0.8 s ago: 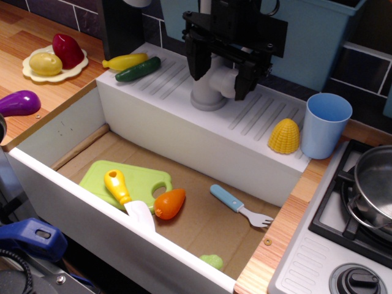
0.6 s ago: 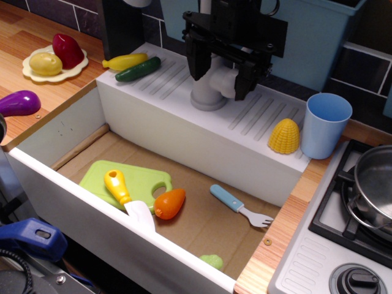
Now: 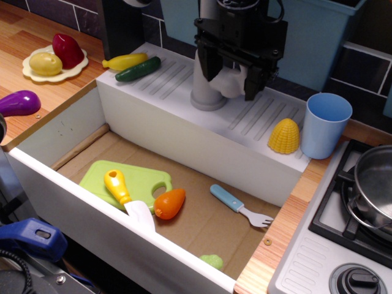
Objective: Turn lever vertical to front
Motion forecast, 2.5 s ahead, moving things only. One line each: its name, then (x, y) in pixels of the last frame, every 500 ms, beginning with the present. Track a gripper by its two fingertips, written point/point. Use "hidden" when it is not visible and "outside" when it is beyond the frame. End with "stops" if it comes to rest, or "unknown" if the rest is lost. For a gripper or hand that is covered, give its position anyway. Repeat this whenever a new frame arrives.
grey faucet lever: (239, 76) (239, 76) (239, 76) (239, 76) (237, 81) (230, 98)
black robot gripper: (209, 81)/(249, 100) (218, 61)/(254, 80) (224, 64)/(249, 77) (230, 67)/(244, 74) (226, 77)/(239, 81) (212, 117)/(225, 120)

